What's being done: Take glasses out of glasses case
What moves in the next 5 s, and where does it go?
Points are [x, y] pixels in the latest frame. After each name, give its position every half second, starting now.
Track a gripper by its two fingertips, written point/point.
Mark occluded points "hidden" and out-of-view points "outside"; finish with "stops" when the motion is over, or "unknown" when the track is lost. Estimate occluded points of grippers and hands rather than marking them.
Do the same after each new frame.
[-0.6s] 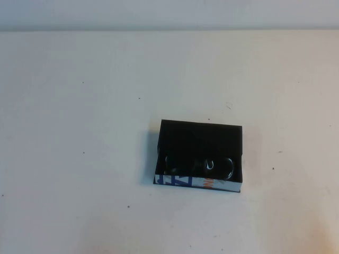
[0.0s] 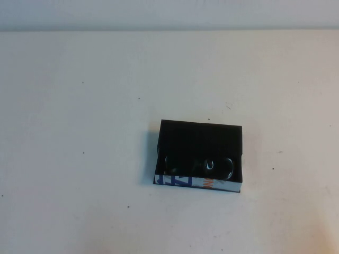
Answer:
black-framed glasses: [199, 167] [199, 167] [199, 167] [199, 167] [199, 167] [199, 169] [199, 171] [200, 173] [204, 162] [211, 142] [218, 122]
robot's right gripper: outside outside outside outside outside [311, 99]/[311, 99] [258, 144]/[258, 144] [208, 171]/[210, 157] [200, 175]/[202, 160] [199, 176]/[201, 166] [210, 132]/[213, 130]

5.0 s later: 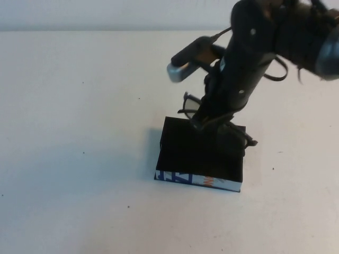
black-framed glasses: [218, 122] [257, 157] [296, 193] [316, 212] [308, 208] [306, 204] stops
robot's right gripper: [210, 132]/[213, 130] [325, 153]/[329, 152] [333, 221]/[337, 221] [315, 202]/[319, 203] [304, 201]/[319, 202] outside outside outside outside outside outside

